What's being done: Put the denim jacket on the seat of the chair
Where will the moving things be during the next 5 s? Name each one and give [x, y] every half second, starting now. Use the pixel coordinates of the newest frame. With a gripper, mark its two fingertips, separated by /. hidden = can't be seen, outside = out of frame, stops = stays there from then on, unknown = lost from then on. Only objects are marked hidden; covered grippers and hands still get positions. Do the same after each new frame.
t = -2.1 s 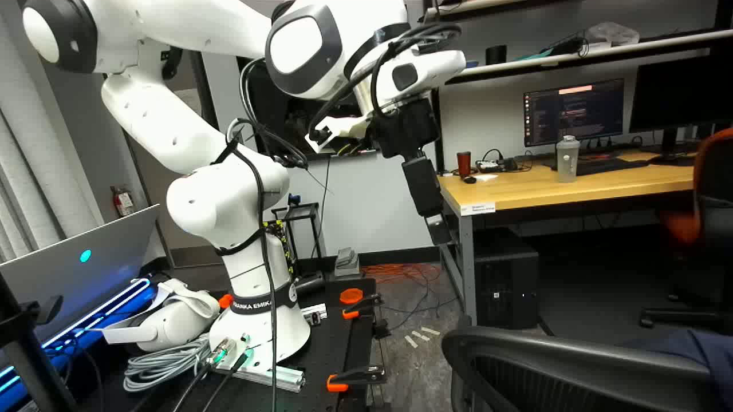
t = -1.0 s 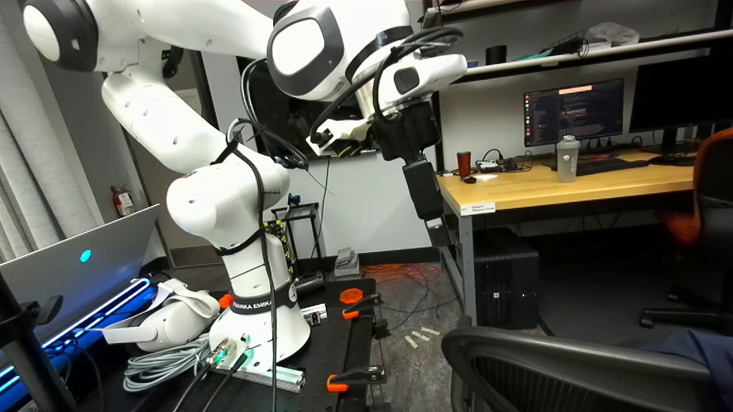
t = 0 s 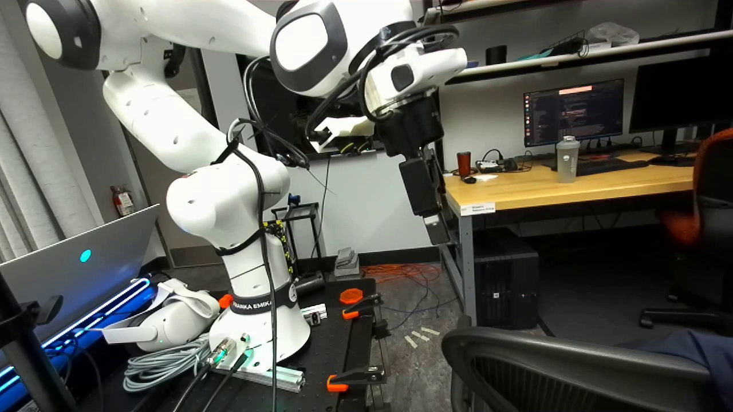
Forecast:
gripper: [442, 241]/[445, 222] [437, 237]/[451, 219] [436, 239]/[451, 220] [436, 240]/[451, 221] [438, 240]/[454, 223] [448, 247]/[461, 231] [448, 247]/[461, 231] [447, 246]/[463, 230] [470, 263]/[484, 245] [474, 267]/[487, 248] [472, 269]/[487, 250]

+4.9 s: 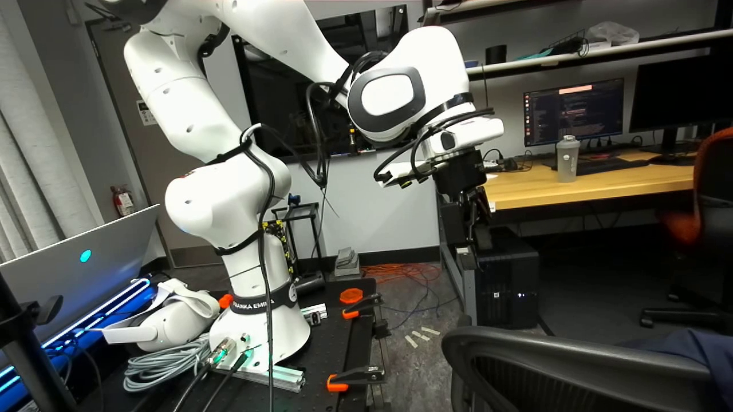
denim jacket: [696, 357] [696, 357] [696, 357] [696, 357] [696, 357] [696, 357] [696, 357] [696, 355] [691, 347] [670, 311] [648, 283]
gripper: [473, 268]/[486, 250] [493, 277]/[510, 259] [541, 290]/[559, 271] [562, 314]/[586, 293] [600, 330]/[625, 304] [619, 360]/[649, 332] [663, 358]/[688, 324] [685, 355]/[698, 332] [699, 327]/[700, 325] [670, 232]/[670, 232] [617, 164]/[616, 164]

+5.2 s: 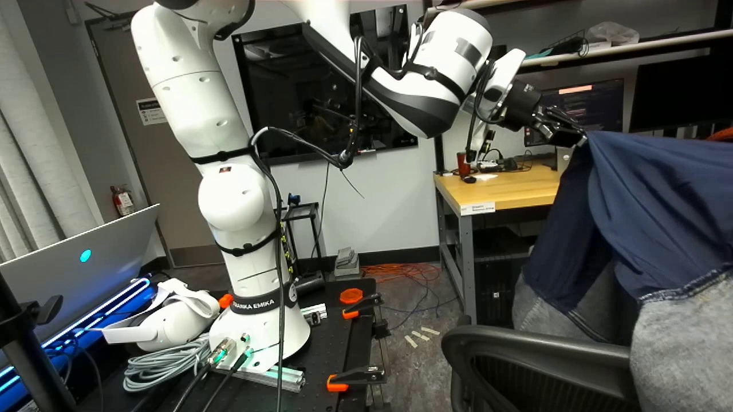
denim jacket: [639, 272] [620, 274] [613, 299] [618, 322] [635, 342] [648, 357] stops
gripper: [600, 147]/[600, 146] [561, 141]/[561, 140] [528, 191]/[529, 190] [524, 228]/[524, 227] [552, 250]/[554, 235] [565, 268]/[568, 242] [604, 286]/[612, 259] [653, 291]/[664, 264] [644, 316]/[659, 292] [624, 334]/[634, 316] [650, 301]/[652, 297]

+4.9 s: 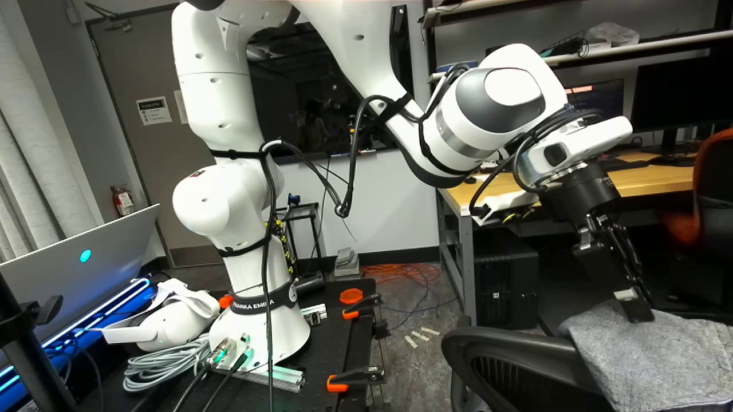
denim jacket: [651, 363] [651, 360] [651, 359] [651, 359] [651, 359] [653, 357] [653, 351] [647, 308] [587, 307] [555, 327] [568, 337]
gripper: [643, 318]/[647, 310] [645, 246]/[645, 246] [630, 251]/[632, 240] [607, 284]/[619, 263] [598, 318]/[612, 297] [608, 329]/[613, 320] [619, 318]/[619, 317] [591, 239]/[591, 238] [535, 203]/[535, 202] [536, 224]/[536, 220] [563, 258]/[563, 241]

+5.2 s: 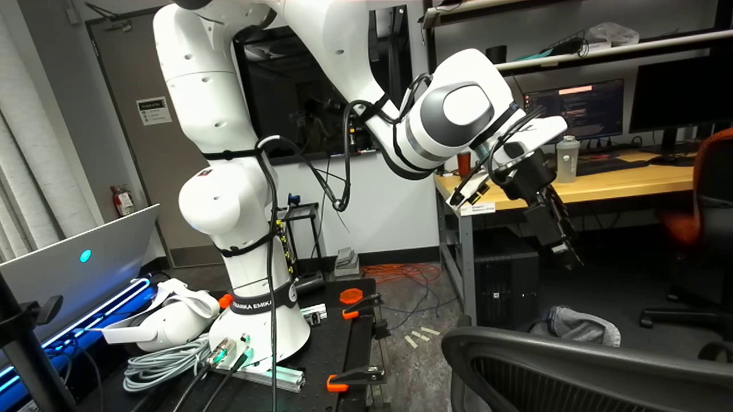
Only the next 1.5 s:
gripper: [572, 262]/[571, 240] [585, 241]/[582, 217] stops

